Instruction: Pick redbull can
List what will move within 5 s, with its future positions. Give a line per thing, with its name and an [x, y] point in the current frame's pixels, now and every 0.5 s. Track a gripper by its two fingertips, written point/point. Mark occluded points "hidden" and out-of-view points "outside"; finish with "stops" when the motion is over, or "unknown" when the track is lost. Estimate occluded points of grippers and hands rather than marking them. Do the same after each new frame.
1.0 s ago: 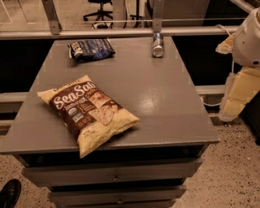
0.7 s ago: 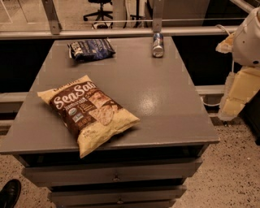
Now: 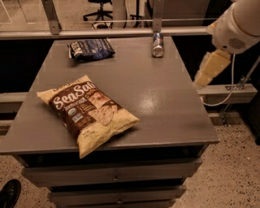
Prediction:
blue and silver Red Bull can: [158, 45] [158, 45] [158, 45] [158, 45] [158, 45] [158, 45] [158, 44] [157, 44] [157, 43] [156, 38] [155, 33]
robot gripper: [197, 86]/[208, 30] [185, 73]/[203, 23] [174, 68]/[196, 25] [163, 67]/[187, 31] [156, 64]/[179, 34] [150, 59]/[172, 36] [149, 56]/[167, 38] [150, 54]/[165, 39] [150, 52]/[162, 41] [152, 46]/[162, 36] [154, 41]/[162, 32]

